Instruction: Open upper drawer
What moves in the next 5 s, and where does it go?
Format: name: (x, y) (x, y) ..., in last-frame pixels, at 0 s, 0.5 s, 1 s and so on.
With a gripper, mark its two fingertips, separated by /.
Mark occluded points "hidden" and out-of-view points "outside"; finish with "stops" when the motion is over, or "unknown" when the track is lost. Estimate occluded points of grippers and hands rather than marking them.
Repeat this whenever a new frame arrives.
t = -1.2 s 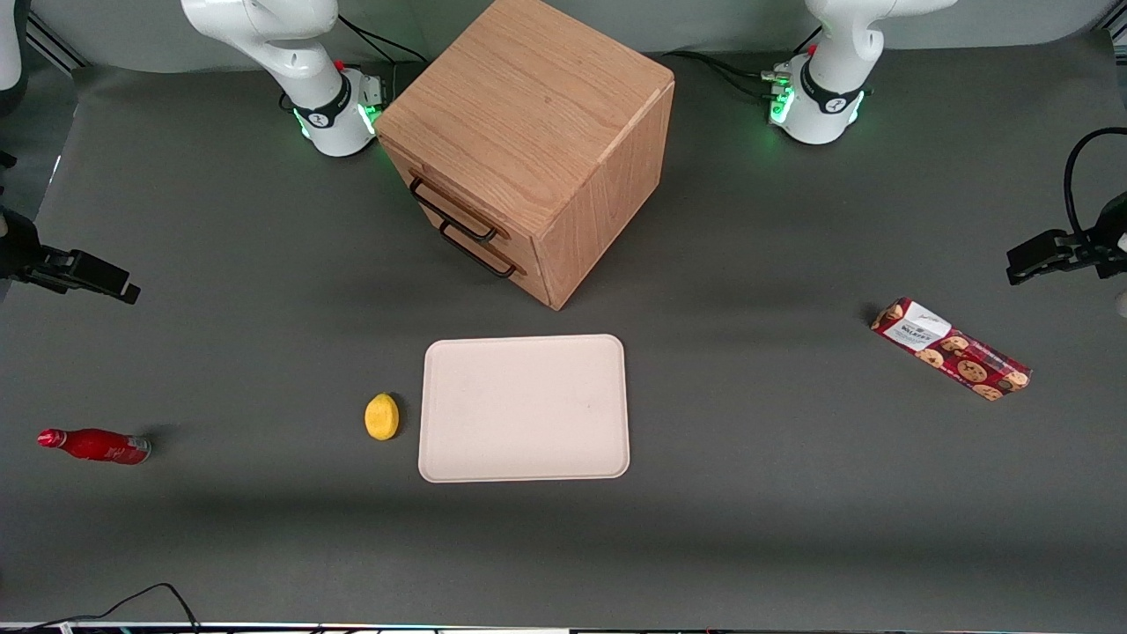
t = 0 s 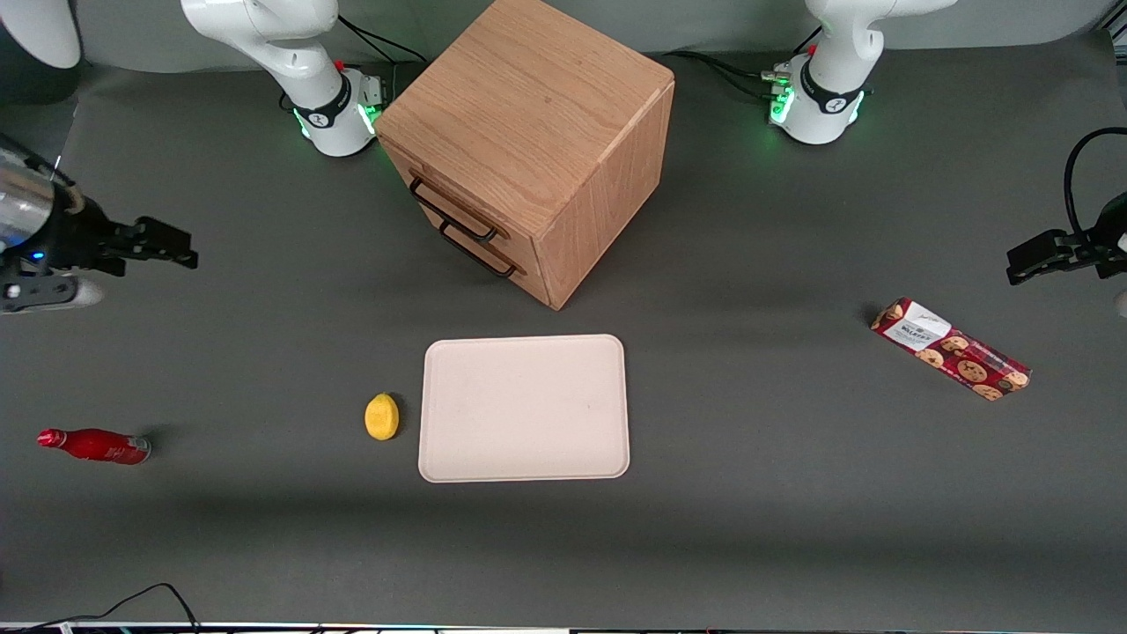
wooden upper drawer with black handle: (514, 150) (514, 150) (514, 150) (514, 150) (514, 150) (514, 150) (514, 150) (514, 150) (514, 150) (504, 161) (488, 179)
gripper: (128, 264)/(193, 259) (200, 259)/(257, 227) (311, 264)/(360, 223) (377, 256)/(419, 215) (414, 250)/(452, 210) (423, 247)/(460, 207) (425, 251)/(461, 212) (429, 258)/(465, 221) (427, 263)/(464, 225) (412, 276)/(451, 240) (394, 291)/(434, 256)

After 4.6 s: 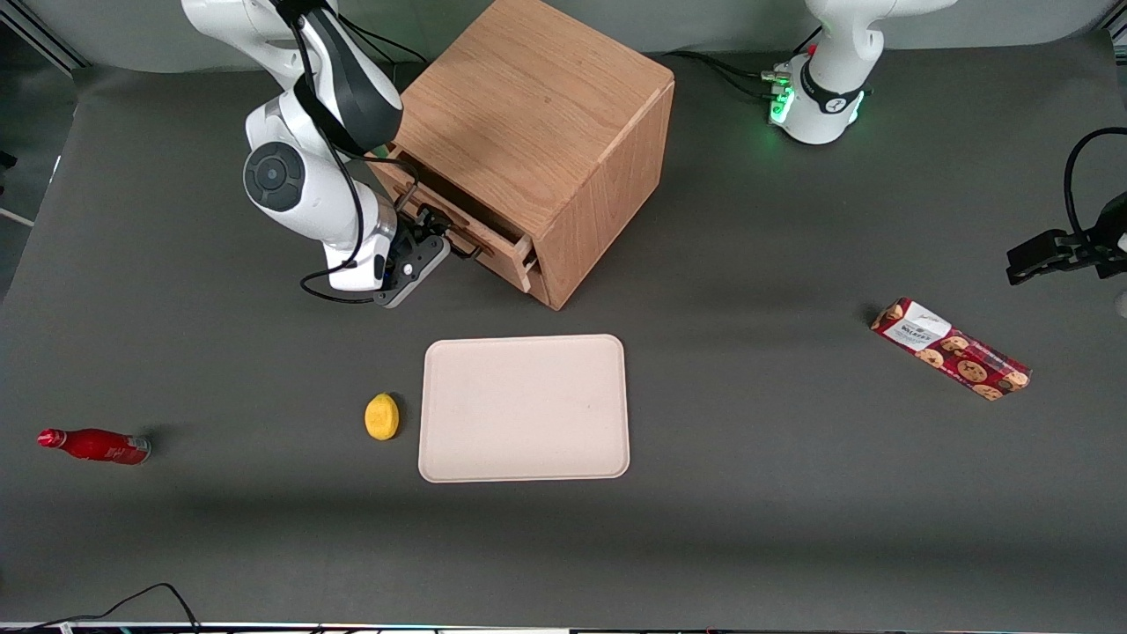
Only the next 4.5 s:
wooden upper drawer with black handle: (502, 164) (485, 182) (470, 200) (454, 218) (440, 235) (430, 247) (421, 257) stops
gripper: (412, 277)/(450, 241) (391, 294)/(431, 259) (366, 312)/(409, 279) (342, 330)/(385, 298) (329, 344)/(373, 313) (318, 357)/(363, 326) (302, 372)/(348, 341) (302, 372)/(348, 341) (291, 362)/(337, 330) (221, 335)/(275, 305)

